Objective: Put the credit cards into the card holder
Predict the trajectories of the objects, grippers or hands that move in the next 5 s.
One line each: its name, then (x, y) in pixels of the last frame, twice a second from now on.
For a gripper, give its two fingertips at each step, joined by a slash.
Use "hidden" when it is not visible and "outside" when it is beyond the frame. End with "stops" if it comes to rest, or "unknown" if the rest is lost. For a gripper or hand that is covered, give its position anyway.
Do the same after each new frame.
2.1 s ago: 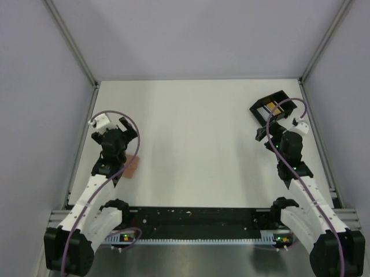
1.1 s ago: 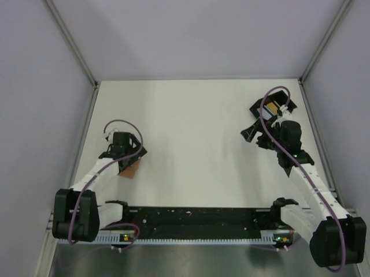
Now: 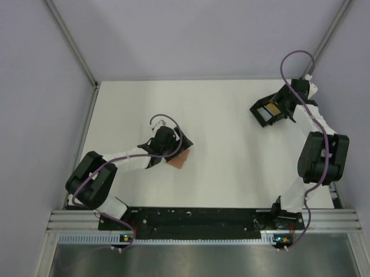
brown leather card holder: (177, 157) (186, 158) (187, 159) (186, 159) (186, 159) (186, 159) (187, 158) (189, 158) (192, 157) (194, 158) (197, 163)
black card tray: (273, 108) (273, 108) (263, 120) (255, 128) (249, 133) stops
grey credit card: (264, 114) (264, 114) (253, 124) (245, 132) (239, 137) hidden hidden (239, 137) (239, 137) (239, 137) hidden
robot's left gripper: (178, 153)/(191, 144) (186, 154)/(199, 144) (187, 155)/(200, 145) (187, 153)/(201, 145) (175, 150)/(190, 147) (165, 157)/(181, 156) (173, 161)/(185, 161) (181, 162)/(189, 163) (184, 163)/(188, 163) (185, 158)/(185, 158) (188, 165)/(188, 165)
robot's right gripper: (274, 103)/(289, 115) (267, 120)/(281, 130) (253, 132)/(268, 141) (238, 143)/(254, 150) (228, 141)/(241, 143) (203, 153)/(212, 152) (198, 156)/(206, 155) (192, 158)/(199, 158) (192, 157)/(196, 158) (195, 161)/(200, 161) (204, 163)/(210, 160)

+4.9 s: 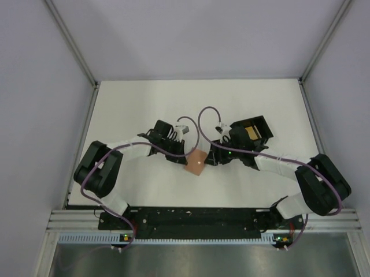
brown leather card holder: (197, 162) (199, 168) (199, 171) (199, 172) (194, 177) (191, 177) (194, 175) stops
robot's left gripper: (187, 164)/(187, 164) (190, 169)/(190, 169) (190, 169)/(190, 169) (190, 168)/(190, 168) (192, 165)/(192, 165) (184, 161)/(192, 162) (184, 168)/(192, 169) (187, 171)/(192, 172) (191, 173)/(191, 173) stops
robot's right gripper: (205, 162)/(212, 160) (202, 167)/(206, 165) (202, 174)/(204, 172) (200, 174)/(202, 174) (195, 179)/(195, 179) (194, 178)/(194, 178) (196, 177)/(196, 177) (198, 174)/(198, 174) (198, 175)/(199, 175) (199, 177)/(199, 177) (197, 180)/(197, 180)

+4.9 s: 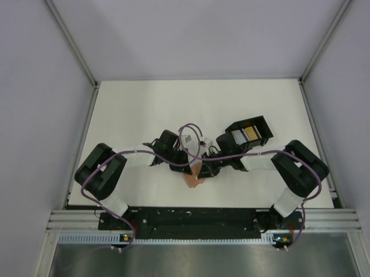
brown leather card holder: (196, 175) (194, 173) (192, 169) (191, 169) (192, 169) (193, 170) (195, 170) (198, 169) (198, 166) (197, 162) (197, 162)
robot's left gripper: (191, 173)/(191, 173) (191, 172)/(191, 172) (178, 162)/(188, 162) (165, 151)/(175, 150) (160, 151)/(171, 150) (172, 159)/(181, 160) (182, 170)/(188, 171) (188, 175)/(194, 176) (185, 171)/(192, 172) (167, 165)/(177, 165) (153, 164)/(169, 161)
robot's right gripper: (197, 178)/(197, 178) (200, 185)/(201, 183) (207, 185)/(211, 184) (190, 160)/(193, 160) (195, 173)/(197, 173) (199, 176)/(203, 177) (199, 171)/(203, 172) (199, 167)/(202, 168) (200, 165)/(200, 165) (191, 156)/(191, 156) (186, 158)/(195, 156)

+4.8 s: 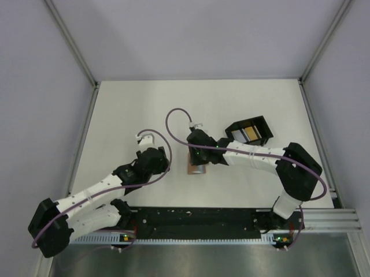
black card tray: (249, 133) (249, 133) (249, 133) (249, 133) (245, 136) (240, 141) (237, 146) (235, 148) (237, 148) (240, 147) (242, 145)
grey credit card: (239, 137) hidden (239, 137) (239, 137) (234, 140) (229, 144) (225, 147) (224, 148) (226, 151) (229, 151) (231, 150)
robot's left gripper: (155, 164)/(167, 162) (164, 143)/(183, 142) (203, 124)/(220, 126) (215, 134)/(229, 133) (219, 140)/(231, 138) (220, 146)/(225, 145) (217, 149)/(222, 149) (215, 150)/(220, 149) (214, 157)/(221, 157) (212, 156)/(223, 156) (210, 146)/(220, 146)
robot's right gripper: (191, 161)/(195, 160) (217, 123)/(226, 124) (239, 123)/(250, 126) (245, 129)/(257, 130) (237, 134)/(249, 135) (230, 142)/(238, 143) (227, 142)/(232, 143) (231, 141)/(237, 142) (238, 139)/(245, 140) (236, 136)/(244, 137) (237, 141)/(247, 143)

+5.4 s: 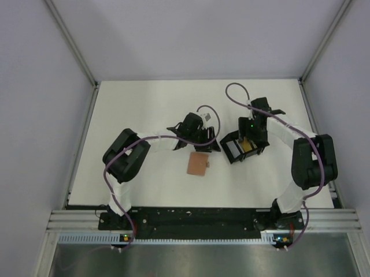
black card tray: (244, 144) (245, 144) (245, 144) (245, 144) (240, 140) (239, 138) (241, 140) (243, 142) (244, 143) (244, 145) (243, 147)
robot's left gripper: (212, 151)/(220, 150) (220, 153)/(227, 152) (224, 153)/(227, 152) (226, 152)/(226, 152) (226, 155)/(226, 155) (225, 154)/(225, 154) (220, 152)/(220, 152) (220, 151)/(221, 151) (222, 151)/(223, 151) (220, 149)/(221, 148) (220, 148)/(223, 148)
robot's right gripper: (240, 142)/(254, 143) (238, 143)/(248, 144) (232, 143)/(239, 144) (231, 145)/(240, 146) (231, 142)/(235, 142) (226, 146)/(229, 146) (226, 148)/(232, 149) (226, 144)/(232, 145) (226, 148)/(231, 148) (222, 145)/(227, 147) (219, 144)/(227, 147)

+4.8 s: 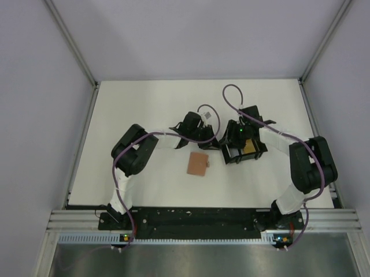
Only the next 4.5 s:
robot's right gripper: (220, 144)/(227, 147) (221, 145)/(228, 147) (221, 146)/(228, 148) (220, 146)/(226, 147) (222, 146)/(226, 147) (223, 146)/(226, 147) (224, 145)/(225, 145) (229, 146)/(229, 146) (230, 148)/(231, 148) (234, 146)/(234, 146)

